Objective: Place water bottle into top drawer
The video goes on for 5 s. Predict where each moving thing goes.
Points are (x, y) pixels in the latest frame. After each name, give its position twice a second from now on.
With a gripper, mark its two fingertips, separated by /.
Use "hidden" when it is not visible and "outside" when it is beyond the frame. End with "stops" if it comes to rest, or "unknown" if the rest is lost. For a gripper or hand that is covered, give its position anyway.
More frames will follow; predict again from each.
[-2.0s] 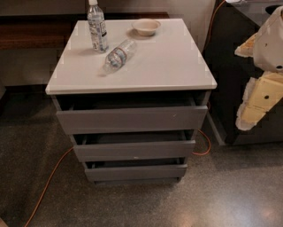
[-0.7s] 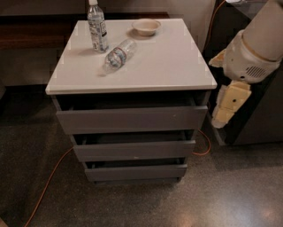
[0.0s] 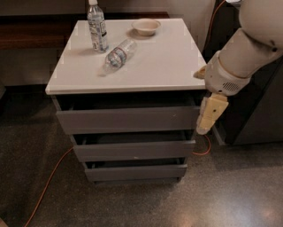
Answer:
robot gripper: (194, 76)/(201, 132) (184, 86)/(190, 138) (176, 91)/(182, 142) (170, 95)/(176, 145) (164, 98)/(171, 148) (163, 98)/(170, 146) (162, 98)/(168, 145) (158, 100)/(164, 143) (156, 104)/(159, 139) (155, 106)/(156, 128) (155, 107)/(156, 123)

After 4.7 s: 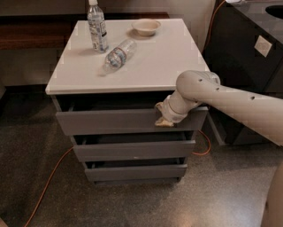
gray drawer: (132, 114) (132, 115) (132, 116) (132, 117) (132, 120) (132, 122) (132, 124) (131, 125) (131, 125) (131, 127) (132, 131)
robot gripper: (155, 106)/(156, 125) (155, 108)/(156, 122) (155, 109)/(156, 122) (155, 111)/(156, 125) (156, 116)/(156, 129) (155, 119)/(156, 133) (154, 122)/(155, 136) (153, 124)/(155, 138) (153, 125)/(154, 138) (153, 127)/(154, 140) (152, 134)/(152, 148)

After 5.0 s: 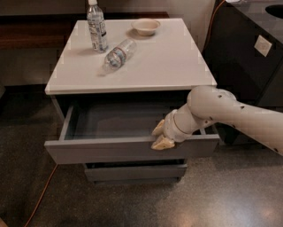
gray drawer: (132, 131) (132, 131) (132, 132) (132, 132) (132, 132) (132, 132) (132, 132) (132, 134) (132, 138) (132, 140) (132, 142)
robot gripper: (152, 134)/(152, 148) (156, 117)/(155, 153) (156, 115)/(155, 141) (154, 117)/(155, 122) (154, 118)/(155, 120) (153, 124)/(154, 126) (153, 131)/(154, 133) (153, 137)/(155, 139) (154, 143)/(155, 146) (155, 149)/(156, 152) (155, 152)/(157, 154)

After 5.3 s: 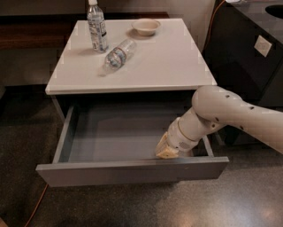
robot gripper: (156, 153)/(157, 155) (152, 141)/(154, 144) (148, 123)/(150, 125) (144, 104)/(146, 106) (140, 86)/(142, 88) (135, 70)/(137, 72) (128, 61)/(130, 63) (120, 51)/(129, 63) (107, 27)/(134, 71) (101, 33)/(131, 72) (100, 38)/(132, 72)

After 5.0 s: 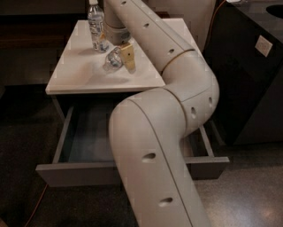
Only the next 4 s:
clear water bottle with red-edged label: (119, 56) (119, 57) (121, 58) (123, 49) (130, 65) (138, 93) (146, 120) (149, 134) (152, 142)
robot gripper: (100, 38)/(132, 72) (109, 48)/(129, 70) (115, 55)/(124, 66) (116, 48)/(124, 59) (121, 63)/(128, 75) (129, 90)/(135, 102) (138, 116)/(142, 129) (141, 129)/(146, 142) (145, 137)/(148, 150)

